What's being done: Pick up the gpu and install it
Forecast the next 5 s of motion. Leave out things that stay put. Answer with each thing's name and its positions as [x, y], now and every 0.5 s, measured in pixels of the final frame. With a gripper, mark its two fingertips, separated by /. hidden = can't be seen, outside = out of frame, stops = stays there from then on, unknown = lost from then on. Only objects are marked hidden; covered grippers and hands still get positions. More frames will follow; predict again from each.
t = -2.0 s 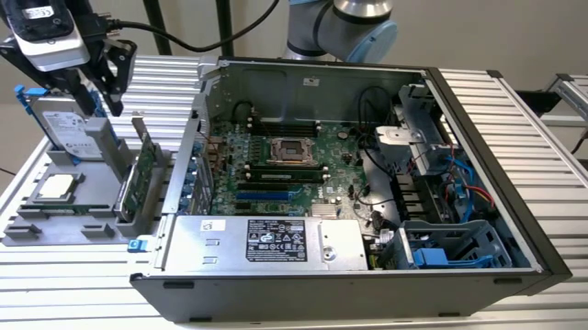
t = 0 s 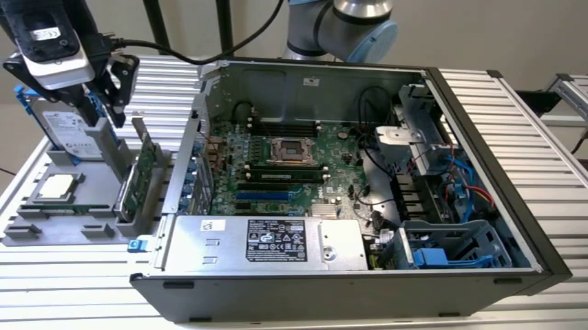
gripper: [139, 118]/[73, 117] [140, 120]/[74, 119] [140, 122]/[75, 120] [141, 124]/[76, 122] [142, 126]/[77, 124] [142, 127]/[78, 126] [143, 129]/[79, 128] [143, 131]/[80, 129] [144, 131]/[80, 129] [144, 133]/[81, 131] [145, 135]/[83, 134]

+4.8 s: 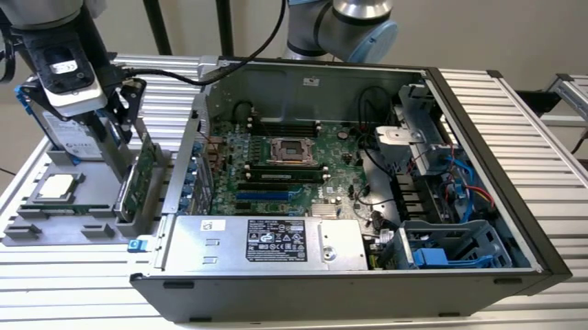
gripper: [145, 134]/[82, 133] [146, 137]/[84, 135] [147, 139]/[85, 137] [147, 142]/[86, 139] [148, 144]/[87, 142] [148, 146]/[88, 144] [149, 148]/[90, 146] [150, 150]/[91, 148] [151, 152]/[92, 150] [151, 155]/[93, 152] [152, 157]/[94, 155]

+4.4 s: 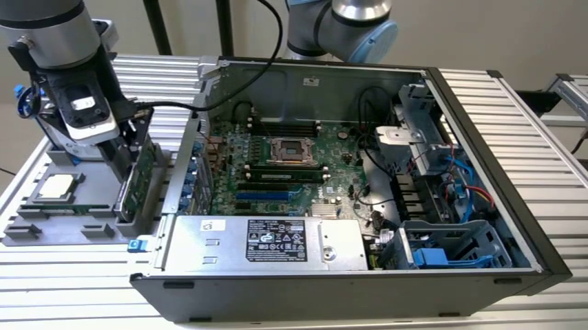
gripper: [151, 154]/[93, 152] [152, 156]/[94, 154] [153, 159]/[95, 156] [153, 161]/[96, 159] [154, 163]/[98, 161] [156, 165]/[99, 163] [157, 167]/[101, 165] [157, 169]/[102, 167] [158, 171]/[103, 169] stops

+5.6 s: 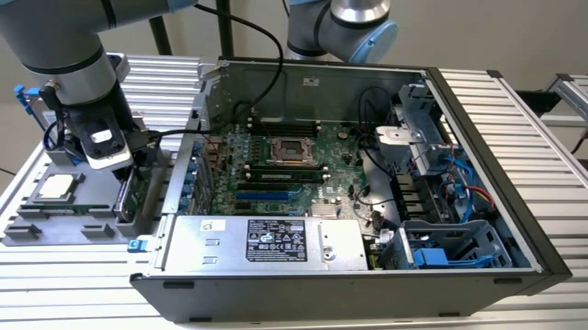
gripper: [159, 173]/[105, 172] [159, 173]/[105, 172] [135, 177]/[135, 177] [135, 177]/[135, 177] [135, 177]/[135, 177] [134, 176]/[134, 176] [133, 175]/[133, 175] stops

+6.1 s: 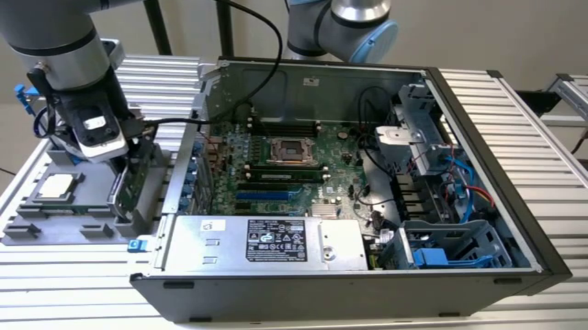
green graphics card: [130, 177] [129, 175] [128, 175] [128, 174] [128, 174] [127, 173] [126, 172] [126, 171] stops
gripper: [131, 170]/[131, 170] [129, 168]/[129, 168] [128, 166]/[128, 166] [128, 165]/[128, 165] [128, 164]/[128, 164] [128, 164]/[128, 164] [127, 162]/[127, 162] [126, 161]/[126, 161] [125, 160]/[125, 160] stops

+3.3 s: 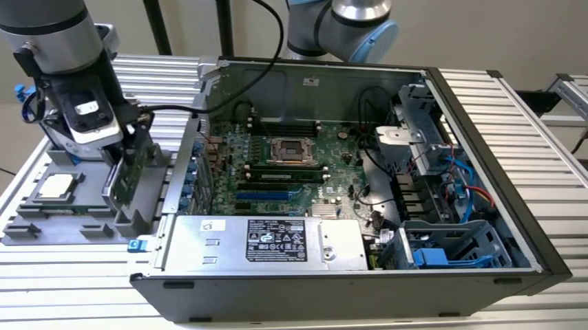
green graphics card: [126, 171] [125, 170] [125, 169] [124, 167] [123, 166] [122, 165] [121, 164] [121, 162] [119, 161] stops
gripper: [126, 162]/[126, 162] [126, 160]/[126, 160] [125, 159]/[125, 159] [124, 157]/[124, 157] [123, 155]/[123, 155] [122, 154]/[122, 154] [122, 153]/[122, 153] [121, 151]/[121, 151] [120, 150]/[120, 150] stops

